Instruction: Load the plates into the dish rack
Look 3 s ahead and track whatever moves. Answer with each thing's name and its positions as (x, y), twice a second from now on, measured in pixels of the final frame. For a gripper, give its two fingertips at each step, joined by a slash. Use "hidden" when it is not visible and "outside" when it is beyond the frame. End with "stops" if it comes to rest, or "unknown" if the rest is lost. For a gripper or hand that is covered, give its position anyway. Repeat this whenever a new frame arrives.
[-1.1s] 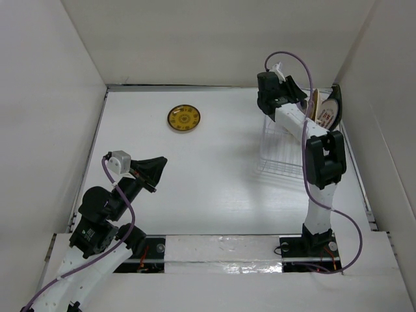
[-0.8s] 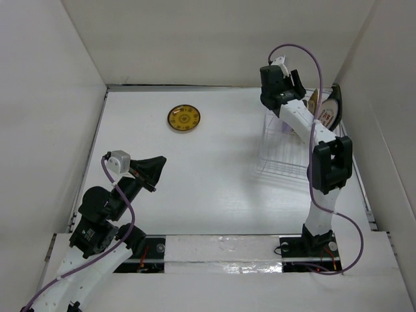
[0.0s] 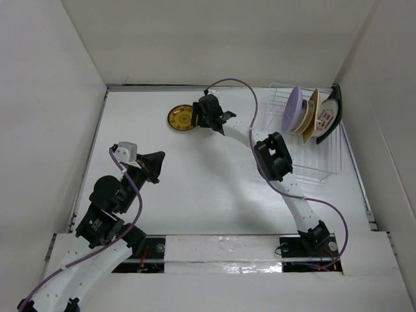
yellow patterned plate: (184, 118) (180, 119) (199, 101) hidden (281, 109) (279, 111) (278, 112)
robot's left gripper: (162, 151)/(164, 152) (161, 151)/(162, 152) (156, 152)/(158, 153) (156, 156)/(159, 156) (158, 156)/(160, 158) (157, 155)/(162, 158) (158, 150)/(172, 154)
robot's right gripper: (193, 119)/(206, 121) (193, 118)/(197, 120) (200, 122)/(200, 122) (298, 76)/(298, 76) (294, 93)/(294, 93) (275, 99)/(291, 97) (248, 104)/(248, 104)

